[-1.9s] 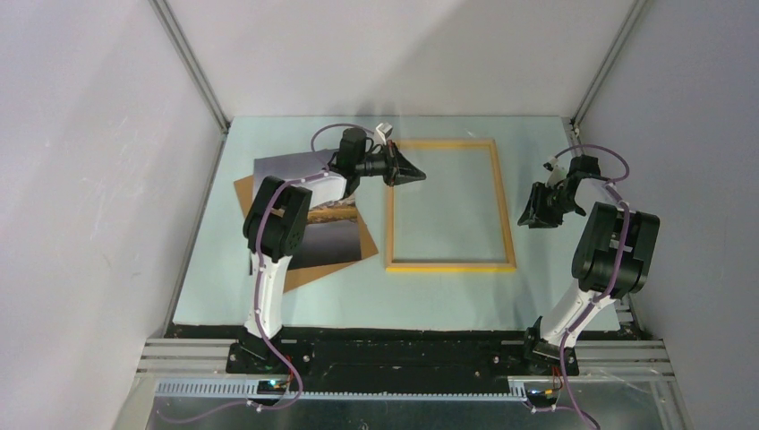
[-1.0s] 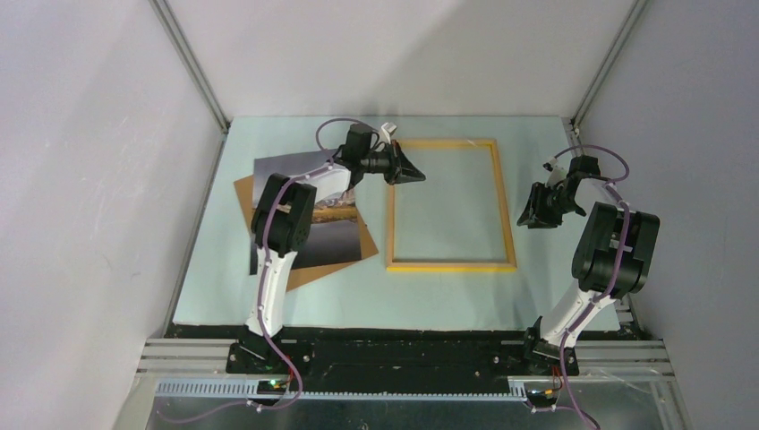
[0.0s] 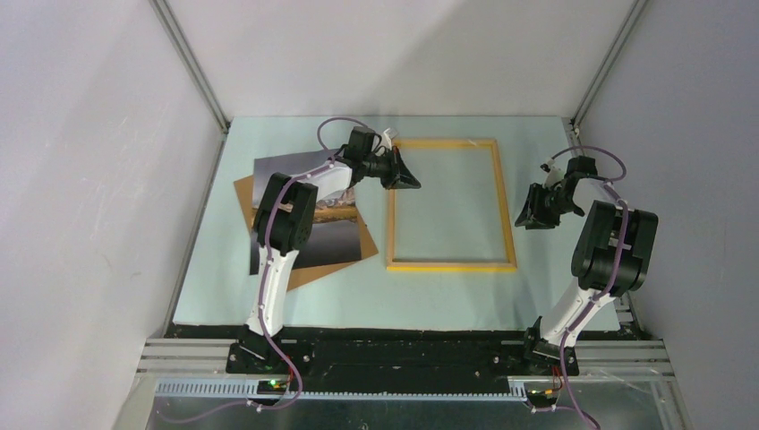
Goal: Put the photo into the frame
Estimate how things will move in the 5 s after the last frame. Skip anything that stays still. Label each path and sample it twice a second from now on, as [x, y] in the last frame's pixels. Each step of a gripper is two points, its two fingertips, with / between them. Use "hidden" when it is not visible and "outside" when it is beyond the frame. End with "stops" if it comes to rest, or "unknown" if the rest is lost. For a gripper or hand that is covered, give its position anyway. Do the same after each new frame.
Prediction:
robot's right gripper: [516, 224]/[525, 227] [512, 224]/[520, 227] [508, 225]/[516, 228] stops

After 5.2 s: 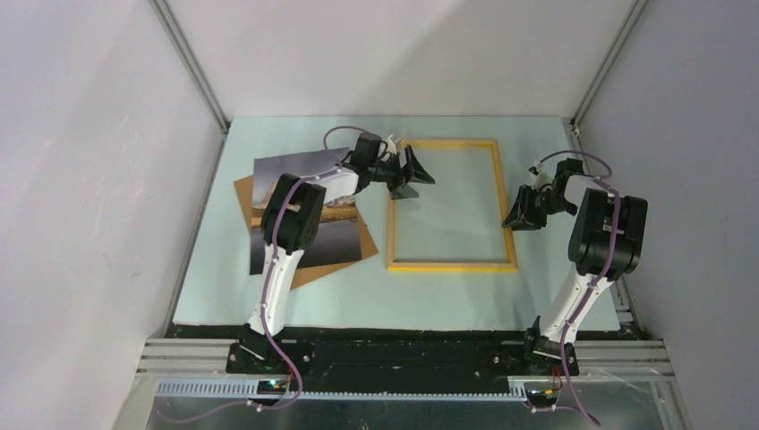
robot's left gripper: [419, 195]/[434, 182] [416, 197]/[433, 185] [414, 197]/[433, 186] [413, 199]/[433, 188] [411, 199]/[433, 189] [411, 199]/[432, 189] [411, 200]/[432, 189] [411, 199]/[432, 189] [409, 200]/[431, 190] [403, 201]/[426, 193] [390, 199]/[415, 193]
robot's right gripper: [503, 225]/[510, 228] [503, 225]/[510, 228] [503, 221]/[511, 225] [501, 220]/[510, 223] [502, 216]/[511, 219] [490, 204]/[499, 205] [454, 201]/[463, 200] [447, 207]/[456, 206] stops

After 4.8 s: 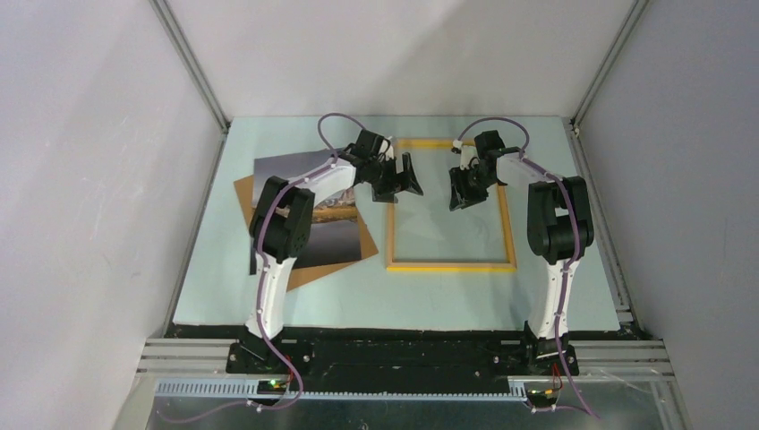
robot's left gripper: [397, 200]/[420, 193] [378, 196]/[403, 190] [347, 186]/[375, 184] [283, 199]/[313, 196] [243, 214]/[271, 204] [248, 220]/[275, 208] [250, 225]/[276, 213] [257, 225]/[281, 213] [252, 223]/[278, 212] [250, 226]/[277, 215] [255, 229]/[281, 218]
robot's right gripper: [452, 209]/[461, 207] [453, 208]/[462, 207] [452, 198]/[473, 194] [445, 191]/[466, 183] [373, 178]/[391, 165] [347, 197]/[366, 193] [349, 187]/[367, 190] [344, 187]/[360, 191] stops

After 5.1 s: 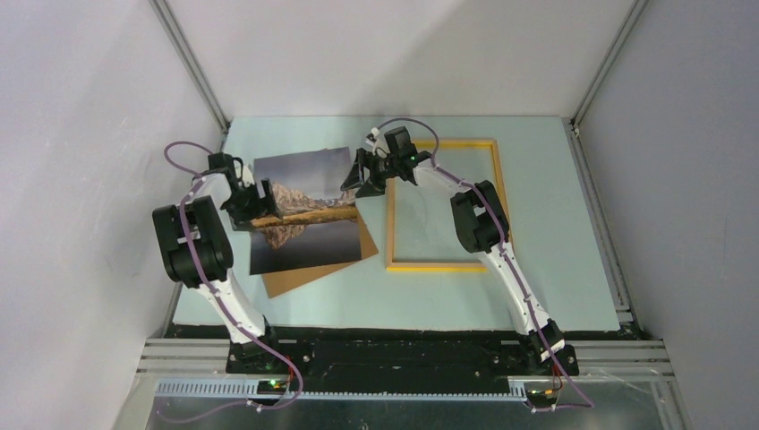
mountain landscape photo: [304, 210] [304, 210] [304, 210] [304, 210] [304, 210] [304, 210] [304, 209] [303, 209] [303, 208] [304, 207] [318, 197]
robot's left gripper: [256, 229]/[282, 218] [264, 227]/[289, 217] [266, 227]/[291, 217] [268, 226]/[292, 216] [268, 226]/[293, 216] [268, 226]/[293, 216] [269, 226]/[294, 216] [270, 226]/[294, 216] [270, 226]/[295, 216] [272, 225]/[296, 215] [276, 222]/[301, 211]
robot's right gripper: [342, 191]/[356, 197] [340, 191]/[352, 200] [340, 191]/[352, 198] [339, 193]/[353, 197] [340, 192]/[355, 194] [340, 191]/[354, 195] [339, 189]/[351, 195] [338, 190]/[348, 196] [334, 197]/[342, 201] [334, 206]/[337, 207] [346, 201]/[346, 201]

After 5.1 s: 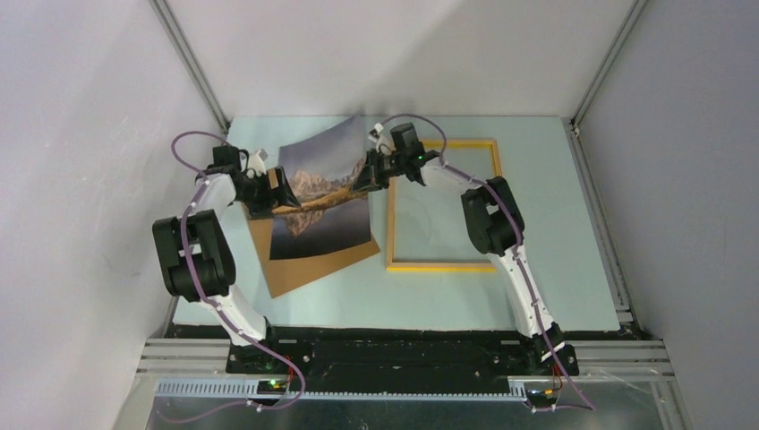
mountain landscape photo: [323, 194] [352, 167] [359, 156] [361, 157] [360, 166] [366, 168] [367, 171] [367, 168] [362, 162] [356, 152] [351, 142]
robot's left gripper: [275, 216]/[299, 206] [277, 185]/[298, 175] [305, 177]/[317, 162] [324, 177]/[329, 161] [327, 174]/[329, 157] [327, 174]/[328, 155] [327, 172]/[328, 154] [326, 177]/[329, 161] [332, 173]/[332, 172] [326, 156]/[326, 156] [325, 134]/[325, 134]
robot's right gripper: [351, 191]/[351, 191] [368, 153]/[368, 153] [373, 140]/[373, 140] [376, 155]/[376, 155] [379, 174]/[379, 174] [395, 179]/[395, 179] [403, 181]/[403, 181] [403, 179]/[403, 179] [400, 175]/[400, 175] [407, 170]/[415, 176] [422, 154]/[433, 160]

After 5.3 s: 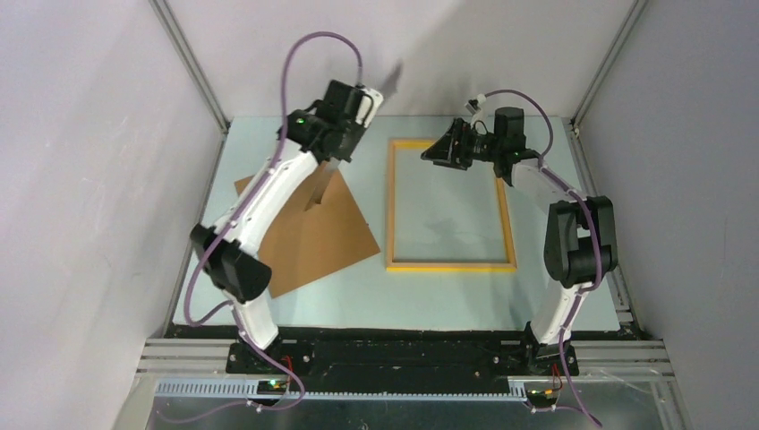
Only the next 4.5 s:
mountain landscape photo: [347, 137] [361, 169] [362, 189] [361, 199] [361, 206] stops
robot's left gripper: [340, 147]/[340, 147] [371, 174]/[371, 174] [390, 190]/[391, 191] [381, 214]/[392, 221] [389, 218]/[404, 228] [366, 199]/[390, 211] [323, 167]/[352, 170] [320, 176]/[346, 173] stops
robot's right gripper: [423, 155]/[434, 161] [430, 169]/[445, 180] [432, 172]/[446, 188] [423, 173]/[437, 188] [417, 183]/[430, 198] [411, 197]/[428, 209] [406, 200]/[423, 210] [404, 201]/[421, 211] [402, 208]/[419, 218] [399, 208]/[415, 219]

